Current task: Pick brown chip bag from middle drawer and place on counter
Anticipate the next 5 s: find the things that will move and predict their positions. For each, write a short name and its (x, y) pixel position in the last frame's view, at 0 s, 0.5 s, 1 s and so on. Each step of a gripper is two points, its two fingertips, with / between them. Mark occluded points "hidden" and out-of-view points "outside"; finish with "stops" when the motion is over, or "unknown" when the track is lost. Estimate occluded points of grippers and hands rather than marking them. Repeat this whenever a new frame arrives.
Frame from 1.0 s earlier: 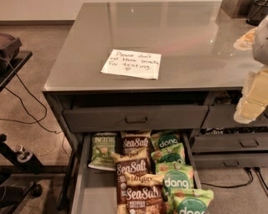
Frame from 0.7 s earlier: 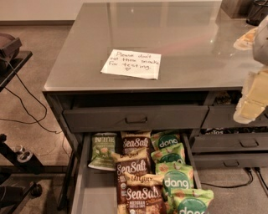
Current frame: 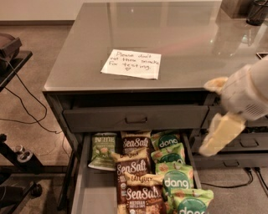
white robot gripper with yellow fingers: (205, 86)/(202, 153) (188, 101)/(183, 162) (182, 107)/(177, 166) (170, 119)/(169, 174) (161, 132)/(161, 184) (152, 147)/(154, 194) (149, 151)/(151, 198) (147, 156)/(150, 204) (145, 161)/(148, 210) (145, 168)/(147, 207) (144, 174)/(147, 204)

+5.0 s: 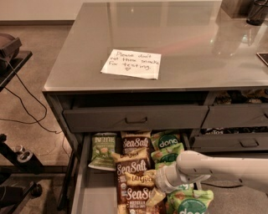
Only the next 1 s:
brown Sea Salt chip bag: (145, 195) (143, 193) (142, 191)
white robot gripper with yellow fingers: (144, 174)/(147, 204) (142, 175)/(144, 195) (139, 176)/(142, 185)

